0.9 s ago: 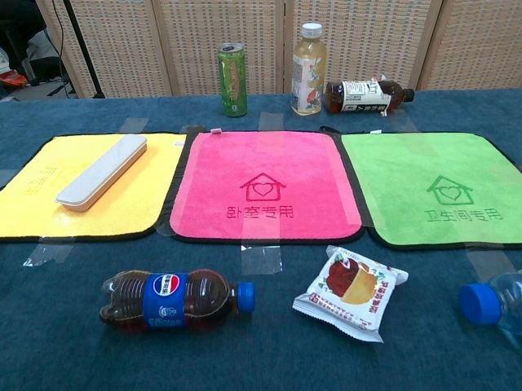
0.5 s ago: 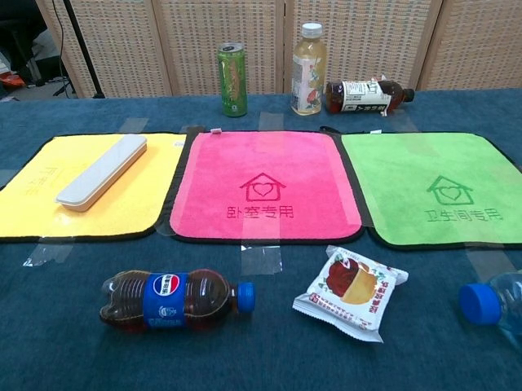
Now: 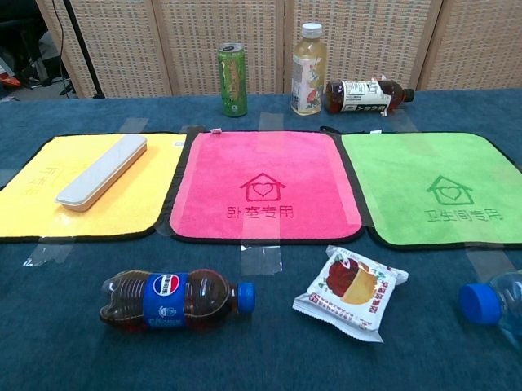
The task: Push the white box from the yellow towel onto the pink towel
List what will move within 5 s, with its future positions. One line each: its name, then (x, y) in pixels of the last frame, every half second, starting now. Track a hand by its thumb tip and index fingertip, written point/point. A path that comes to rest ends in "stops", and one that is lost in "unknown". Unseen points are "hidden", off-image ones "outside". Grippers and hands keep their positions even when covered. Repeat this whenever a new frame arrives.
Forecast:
white rectangular box: (102, 172) (102, 172) (102, 172) (102, 172) (102, 172) (102, 172) (110, 171) (127, 170) (144, 167) (156, 166) (166, 167)
five-fingered robot hand: outside outside outside (5, 110)/(2, 112) (64, 128)/(59, 127) (87, 138)/(79, 134) (112, 144)/(102, 137) (134, 147)/(124, 137) (152, 145)/(142, 133) (168, 144)/(157, 129) (181, 145)/(169, 129)

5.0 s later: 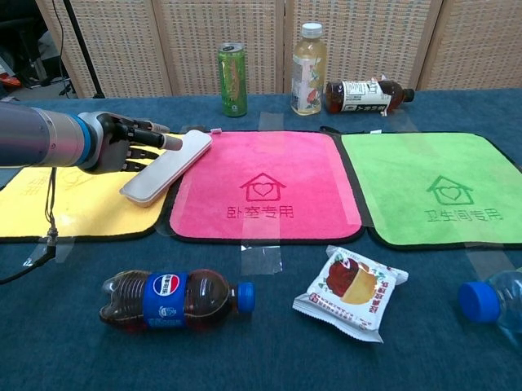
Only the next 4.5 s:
white rectangular box: (166, 167) (179, 170) (184, 171) (211, 174) (240, 175) stops
five-fingered robot hand: (181, 145)/(169, 129) (193, 148)/(180, 133) (197, 149)/(185, 134) (226, 152)/(212, 136) (253, 152)/(238, 135) (227, 140)/(216, 120) (135, 141)/(142, 90) (20, 95)/(0, 45) outside outside

